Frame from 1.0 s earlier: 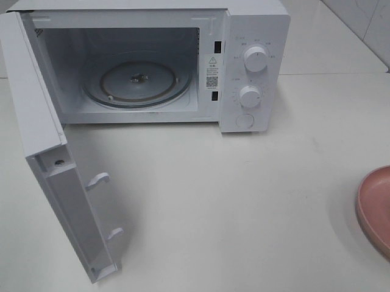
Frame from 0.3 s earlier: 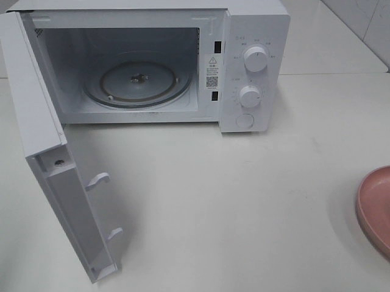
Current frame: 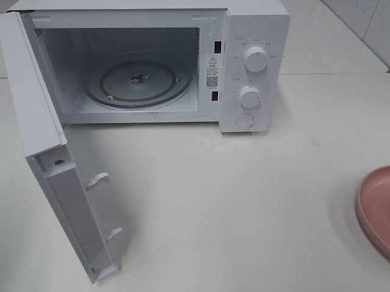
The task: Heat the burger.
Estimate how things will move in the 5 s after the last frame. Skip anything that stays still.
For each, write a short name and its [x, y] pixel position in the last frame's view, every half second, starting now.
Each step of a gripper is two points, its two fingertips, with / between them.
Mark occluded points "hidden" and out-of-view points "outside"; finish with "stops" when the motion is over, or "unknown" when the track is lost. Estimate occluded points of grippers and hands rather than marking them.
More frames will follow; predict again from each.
white microwave door: [52, 140] [52, 140] [52, 140] [56, 138] [60, 137] [96, 115] [117, 93] [121, 81] [121, 76] stops
black robot gripper: outside outside outside outside [29, 111]/[31, 149] [65, 97]/[72, 132] [113, 78]/[127, 109] [154, 62]/[172, 88] [182, 63]/[199, 91] [176, 63]/[193, 91] [168, 78]/[186, 97]

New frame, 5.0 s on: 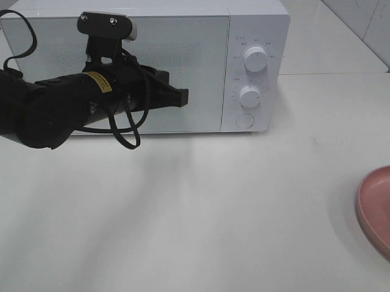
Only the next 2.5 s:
black robot gripper: [168, 78]/[186, 97] [146, 140]/[151, 170] [133, 177]/[130, 214] outside outside outside

